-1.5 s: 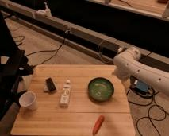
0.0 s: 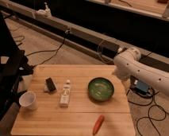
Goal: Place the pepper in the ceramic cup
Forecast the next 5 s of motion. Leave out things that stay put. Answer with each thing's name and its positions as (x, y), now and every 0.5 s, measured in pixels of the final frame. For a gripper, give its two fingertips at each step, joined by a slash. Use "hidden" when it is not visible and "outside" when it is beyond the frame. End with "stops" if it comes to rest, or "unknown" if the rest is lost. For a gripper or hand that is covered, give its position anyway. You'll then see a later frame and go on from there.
red pepper: (98, 124) (98, 124) (98, 124) (98, 124) (98, 124) (98, 124) (98, 124) (98, 124) (100, 124) (96, 116) (80, 101)
robot's right gripper: (126, 89)/(114, 75) (126, 89)/(114, 75) (126, 89)/(113, 76) (119, 97)/(105, 84) (116, 110)/(99, 101) (115, 112)/(98, 104) (111, 118)/(93, 110) (107, 125)/(92, 117) (104, 121)/(99, 118) (99, 112)/(98, 111) (83, 97)/(82, 96)

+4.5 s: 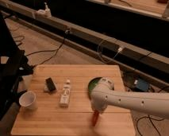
red pepper: (96, 116) (80, 101) (79, 100) (67, 95) (48, 90) (39, 86) (37, 82) (32, 83) (28, 91) (27, 95) (27, 100)
robot's right gripper: (99, 112)/(98, 111) (83, 97)/(82, 96) (80, 95)/(79, 95) (73, 91)/(72, 90) (49, 86)/(48, 86) (36, 83)/(35, 83) (40, 77)/(38, 77) (32, 77)/(31, 77) (30, 85)/(26, 85) (35, 87)/(20, 88) (37, 86)/(20, 88)

